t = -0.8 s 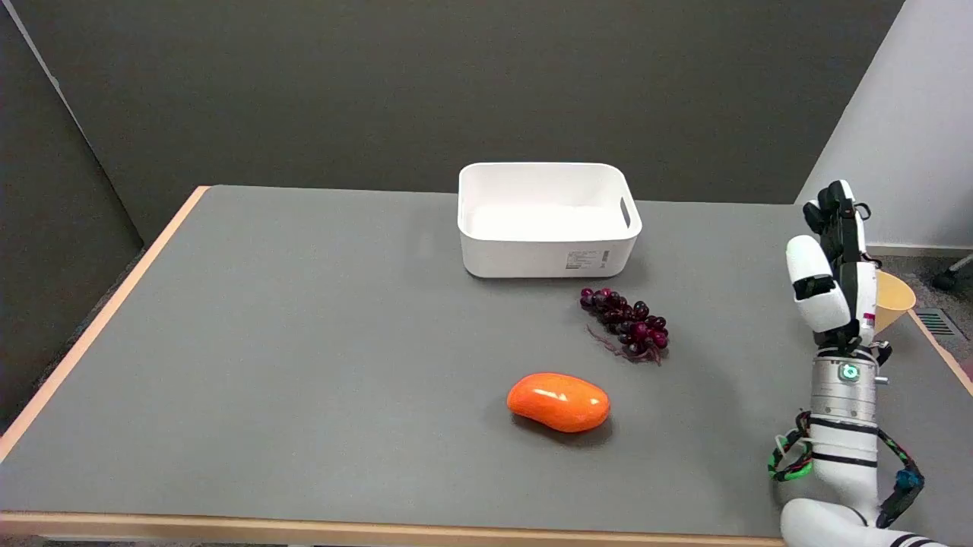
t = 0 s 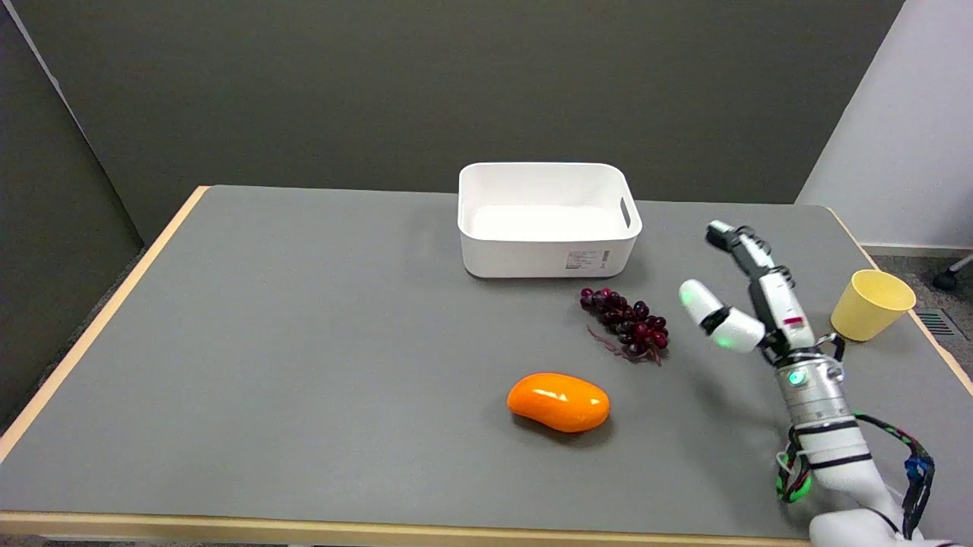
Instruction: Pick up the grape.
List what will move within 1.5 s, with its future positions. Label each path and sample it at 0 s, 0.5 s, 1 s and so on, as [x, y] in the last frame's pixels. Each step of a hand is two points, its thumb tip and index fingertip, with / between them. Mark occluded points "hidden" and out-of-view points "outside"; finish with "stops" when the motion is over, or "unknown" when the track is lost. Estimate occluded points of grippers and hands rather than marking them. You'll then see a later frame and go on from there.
white and black robot hand: [689, 289]/[713, 231] [654, 342]/[684, 277] [634, 351]/[669, 287] [614, 346]/[647, 290]

